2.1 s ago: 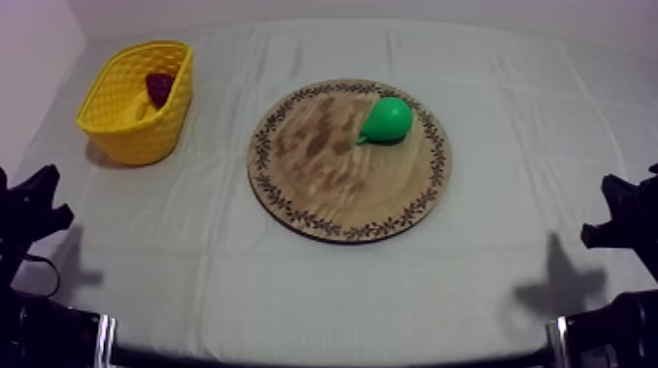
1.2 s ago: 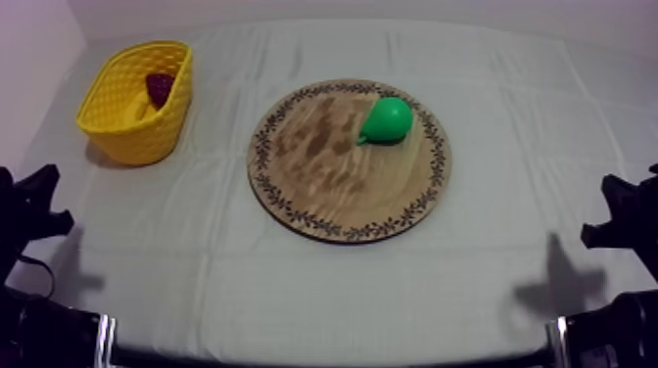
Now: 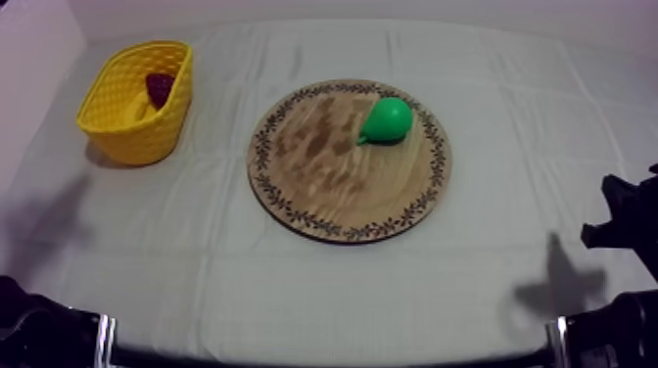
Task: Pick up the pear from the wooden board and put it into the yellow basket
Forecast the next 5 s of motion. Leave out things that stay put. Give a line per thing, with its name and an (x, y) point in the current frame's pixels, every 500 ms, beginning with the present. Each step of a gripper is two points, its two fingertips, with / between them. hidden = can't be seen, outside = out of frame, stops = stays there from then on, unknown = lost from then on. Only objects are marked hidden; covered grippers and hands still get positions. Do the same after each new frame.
robot's left gripper: outside outside outside (322, 20)/(323, 20) (364, 76)/(364, 76) (372, 91)/(374, 92) (336, 61)/(387, 102) (348, 79)/(400, 118) (363, 88)/(412, 124) (365, 107)/(406, 142) (368, 109)/(399, 136)

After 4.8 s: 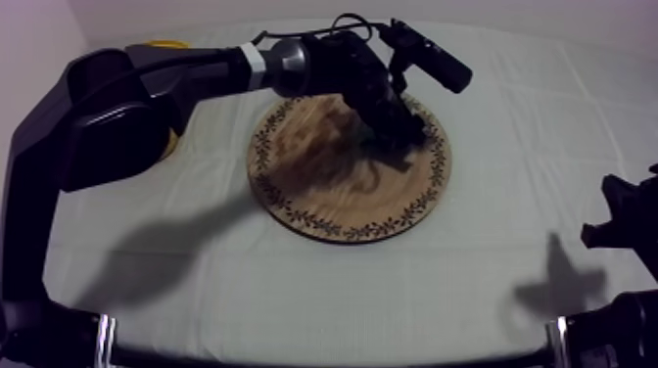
green pear: (388, 120) (378, 111) (315, 63) (198, 34) (123, 48) (114, 61) (119, 72) (134, 97) (143, 111) stops
robot's left gripper: (367, 109)/(404, 139) (362, 102)/(393, 126) (311, 50)/(347, 69) (186, 38)/(226, 49) (106, 36)/(145, 36) (107, 75)/(144, 75) (111, 80)/(148, 80) (100, 77)/(153, 75) (88, 56)/(131, 48) (50, 37)/(55, 34) (31, 103)/(31, 102)

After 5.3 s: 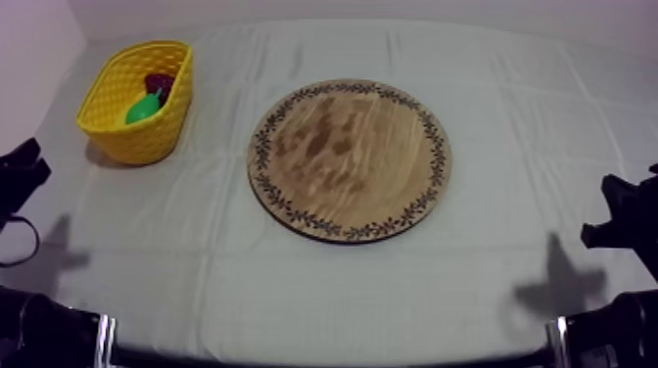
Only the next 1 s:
robot's left gripper: (37, 148)/(37, 148) (49, 171)/(49, 171) (52, 172)/(52, 172)

